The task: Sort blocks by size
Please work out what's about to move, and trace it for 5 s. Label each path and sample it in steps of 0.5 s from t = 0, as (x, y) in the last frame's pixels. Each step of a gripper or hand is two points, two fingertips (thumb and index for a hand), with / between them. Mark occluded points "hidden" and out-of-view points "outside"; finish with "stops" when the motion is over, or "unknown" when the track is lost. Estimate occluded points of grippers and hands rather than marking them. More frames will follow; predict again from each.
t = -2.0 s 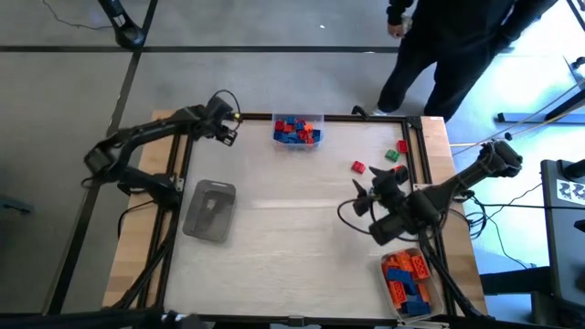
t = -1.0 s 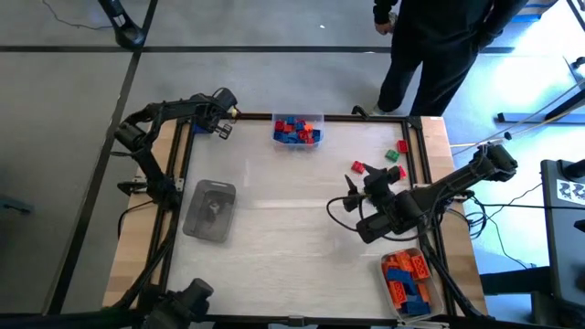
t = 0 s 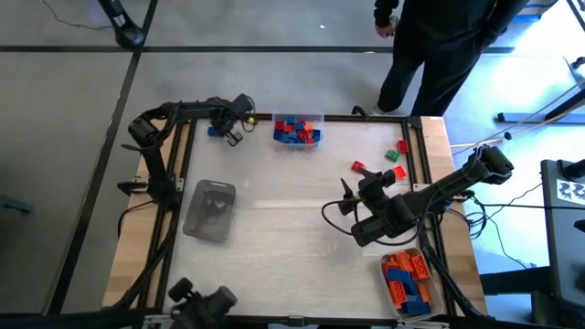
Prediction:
long blue block: (215, 132) (239, 147) (247, 154) (250, 156) (252, 158) (257, 163) (271, 175) (283, 193) (287, 192) (288, 192) (300, 201)
human hand: (393, 34)/(387, 37) (391, 34)/(385, 38) (388, 36)/(382, 40) (395, 45)/(388, 48) (409, 57)/(402, 61) (420, 65)/(413, 69) (420, 58)/(412, 60) (408, 52)/(400, 55) (398, 44)/(391, 47) (403, 48)/(396, 52) (420, 65)/(412, 68)
robot's left gripper: (220, 128)/(220, 128) (253, 148)/(253, 148) (247, 135)/(249, 142) (249, 142)/(246, 154) (249, 149)/(245, 160) (250, 153)/(249, 159) (272, 172)/(271, 179) (287, 192)/(285, 200) (290, 190)/(289, 199) (291, 191)/(289, 200) (284, 186)/(281, 199)
robot's right gripper: (342, 178)/(358, 168) (342, 179)/(358, 169) (341, 182)/(357, 172) (341, 183)/(357, 173) (341, 186)/(356, 175) (339, 191)/(354, 179) (325, 196)/(337, 180) (298, 200)/(304, 182) (284, 199)/(291, 180) (283, 195)/(285, 186) (290, 201)/(292, 192)

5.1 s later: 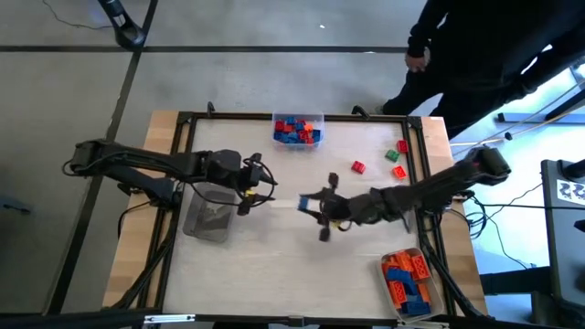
long blue block: (303, 203) (365, 250) (395, 274) stops
small blue block: hidden (373, 195) (373, 195) (373, 195) (373, 195) hidden hidden hidden hidden (304, 189) hidden
human hand: (424, 69)/(416, 72) (427, 67)/(420, 70) (423, 62)/(416, 65) (405, 60)/(399, 62) (392, 54)/(385, 57) (396, 56)/(389, 60) (421, 58)/(413, 63) (433, 52)/(424, 56) (423, 52)/(415, 56) (409, 54)/(402, 57) (420, 65)/(413, 69)
robot's left gripper: (279, 186)/(276, 199) (273, 187)/(271, 200) (276, 186)/(273, 199) (276, 186)/(273, 199) (275, 186)/(272, 200) (274, 187)/(271, 200) (273, 187)/(270, 201) (273, 187)/(270, 201) (273, 185)/(270, 199) (256, 173)/(253, 187) (253, 170)/(250, 184)
robot's right gripper: (297, 207)/(299, 198) (357, 256)/(362, 250) (403, 288)/(412, 285) (417, 299)/(435, 292) (380, 239)/(395, 232) (370, 202)/(387, 195) (370, 193)/(386, 191) (365, 194)/(380, 192) (367, 193)/(374, 191) (307, 194)/(311, 188) (271, 196)/(273, 188)

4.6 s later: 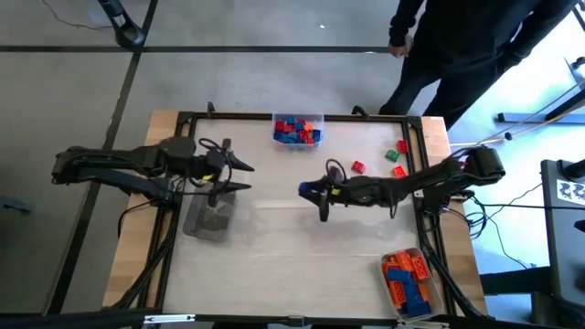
small blue block: (304, 189) hidden hidden hidden (220, 210) stops
small red block: (358, 167) (358, 167) (358, 167) (358, 167) (358, 167) (358, 167) (358, 167) hidden hidden (349, 168) (310, 175)
human hand: (406, 54)/(399, 58) (424, 68)/(416, 72) (442, 82)/(433, 87) (441, 76)/(432, 80) (441, 65)/(433, 68) (442, 64)/(435, 66) stops
robot's right gripper: (300, 191)/(302, 185) (262, 197)/(265, 189) (224, 196)/(226, 188) (218, 195)/(223, 183) (224, 201)/(230, 184) (257, 187)/(263, 173) (322, 175)/(331, 163) (355, 172)/(366, 163) (355, 169)/(366, 162) (354, 172)/(360, 167) (329, 176)/(333, 170)

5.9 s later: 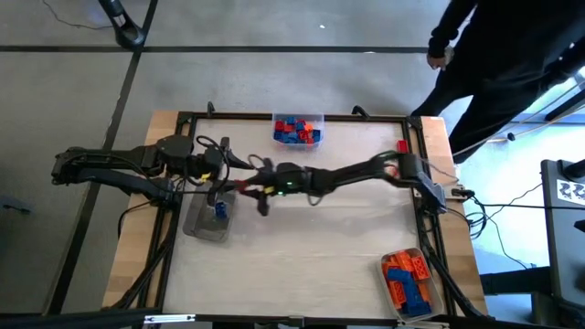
small red block: (241, 186) (218, 200) (210, 218) stops
human hand: (444, 67)/(436, 69) (462, 84)/(453, 85) (468, 81)/(459, 82) (462, 79)/(454, 81) (447, 73)/(439, 75) (434, 66)/(426, 69) (431, 67)/(422, 70) (439, 77)/(430, 80) (451, 86)/(442, 88) (460, 88)/(451, 90) (460, 91)/(451, 92)
robot's left gripper: (253, 169)/(250, 184) (253, 169)/(250, 184) (247, 170)/(245, 184) (252, 179)/(249, 193) (265, 178)/(263, 193) (260, 190)/(255, 204) (252, 186)/(249, 199) stops
robot's right gripper: (241, 190)/(243, 183) (218, 203)/(220, 192) (244, 197)/(246, 182) (308, 170)/(313, 159) (299, 170)/(305, 159) (309, 150)/(317, 140) (359, 158)/(369, 150) (383, 176)/(395, 172) (388, 174)/(399, 173) (372, 181)/(382, 178) (341, 199)/(349, 194)

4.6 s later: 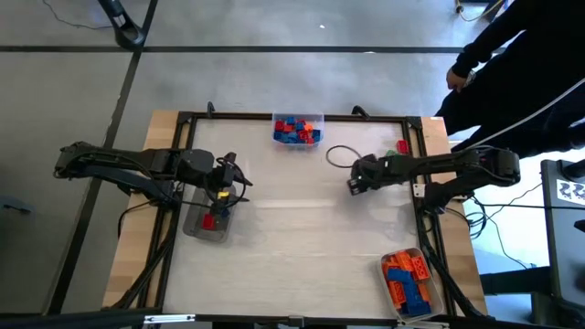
small orange block: hidden hidden (324, 198) (287, 195) (251, 191) (227, 193) (227, 198) stops
human hand: (461, 89)/(452, 90) (458, 90)/(449, 91) (452, 84)/(441, 85) (441, 77)/(431, 79) (430, 70)/(421, 72) (423, 62)/(414, 66) (420, 56)/(412, 59) (419, 58)/(411, 61) (428, 63)/(420, 67) (434, 69)/(426, 71) (473, 85)/(463, 88)
robot's left gripper: (252, 186)/(249, 199) (256, 184)/(253, 198) (272, 188)/(270, 202) (260, 188)/(258, 202) (234, 171)/(234, 184) (226, 175)/(229, 184) (221, 177)/(225, 186) (231, 176)/(233, 187) stops
robot's right gripper: (361, 185)/(371, 181) (339, 201)/(346, 195) (320, 210)/(324, 201) (286, 214)/(289, 203) (239, 202)/(242, 189) (227, 204)/(228, 192) (241, 202)/(243, 189) (346, 151)/(357, 144) (383, 159)/(395, 155) stops

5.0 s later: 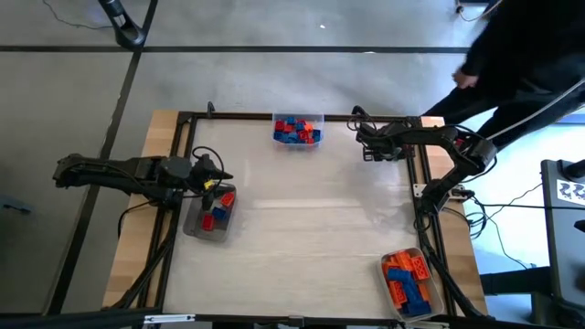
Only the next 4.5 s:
small green block: hidden hidden hidden hidden hidden hidden hidden (251, 193) (219, 192) (215, 198)
human hand: (473, 85)/(463, 88) (483, 78)/(474, 79) (484, 69)/(476, 69) (487, 68)/(478, 69) (480, 68)/(471, 69) (464, 63)/(455, 65) (433, 51)/(426, 54) (451, 66)/(441, 69) (467, 48)/(459, 50) (491, 56)/(482, 58)
robot's right gripper: (384, 156)/(396, 156) (353, 170)/(363, 167) (328, 185)/(335, 178) (330, 183)/(341, 179) (329, 185)/(340, 183) (329, 184)/(337, 181) (305, 193)/(310, 188) (249, 197)/(251, 190) (217, 195)/(220, 188) (224, 201)/(229, 185)

